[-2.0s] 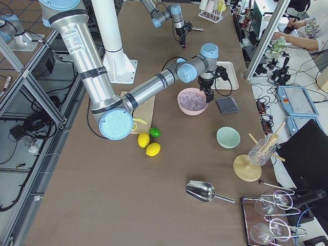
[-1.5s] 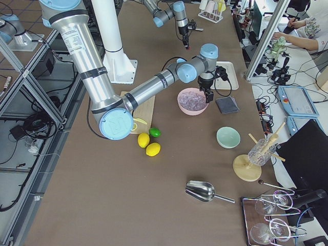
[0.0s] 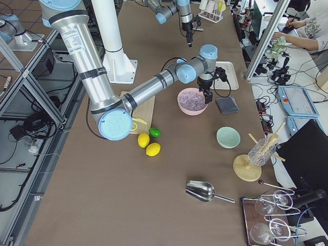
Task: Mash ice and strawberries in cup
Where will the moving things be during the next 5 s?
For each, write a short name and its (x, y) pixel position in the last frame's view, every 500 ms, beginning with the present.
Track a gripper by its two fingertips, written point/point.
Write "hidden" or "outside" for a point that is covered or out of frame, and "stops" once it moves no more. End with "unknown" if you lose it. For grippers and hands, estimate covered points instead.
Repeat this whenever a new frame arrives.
steel muddler with black tip: (193, 28) (193, 28) (193, 28) (193, 28) (193, 28) (193, 28) (193, 28) (194, 28) (197, 28) (205, 33) (204, 36)
robot's left gripper: (190, 42)/(189, 47) (202, 19)/(201, 24) (199, 17)/(199, 22) (200, 18)/(200, 24) (198, 21)/(198, 26) (197, 23)/(196, 28) (194, 25)/(193, 30) (193, 29)/(193, 31) (197, 27)/(197, 29) (211, 30)/(211, 31) (203, 41)/(203, 43)
robot's right gripper: (201, 92)/(206, 103) (200, 92)/(206, 103) (200, 92)/(205, 104) (198, 115)/(205, 128) (186, 137)/(194, 152) (182, 141)/(191, 157) (184, 139)/(194, 154) (184, 138)/(193, 153) (184, 138)/(193, 153) (184, 138)/(193, 153) (186, 133)/(193, 149)

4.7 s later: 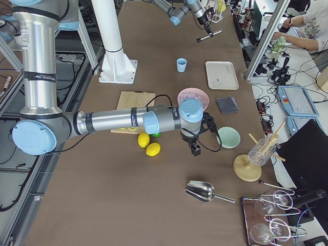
steel muddler with black tip: (209, 36) (200, 37) (194, 38) (192, 47) (191, 52) (189, 54) (190, 53) (191, 52) (190, 53) (198, 43) (203, 34)
robot's left gripper: (211, 35)/(211, 37) (198, 39)/(198, 40) (197, 37)/(197, 39) (196, 48)/(196, 50) (192, 51)/(192, 53) (193, 50)/(193, 52) (195, 44)/(195, 46) (193, 51)/(193, 53) (191, 52)/(191, 54) (200, 42)/(200, 43) (212, 23)/(211, 24)
robot's right gripper: (185, 136)/(193, 152) (186, 131)/(194, 146) stops

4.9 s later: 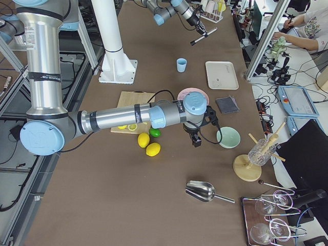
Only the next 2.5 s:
steel muddler with black tip: (204, 36) (200, 29) (195, 23) (192, 19) (191, 21) (190, 24)
robot's left gripper: (210, 28)/(210, 30) (206, 12)/(206, 14) (197, 14)/(197, 16) (192, 21)/(191, 22) (197, 14)/(196, 18) outside/(202, 1)
robot's right gripper: (187, 128)/(194, 144) (188, 130)/(196, 146) (189, 131)/(197, 147) (191, 133)/(199, 149) (191, 134)/(198, 149) (185, 139)/(192, 155)

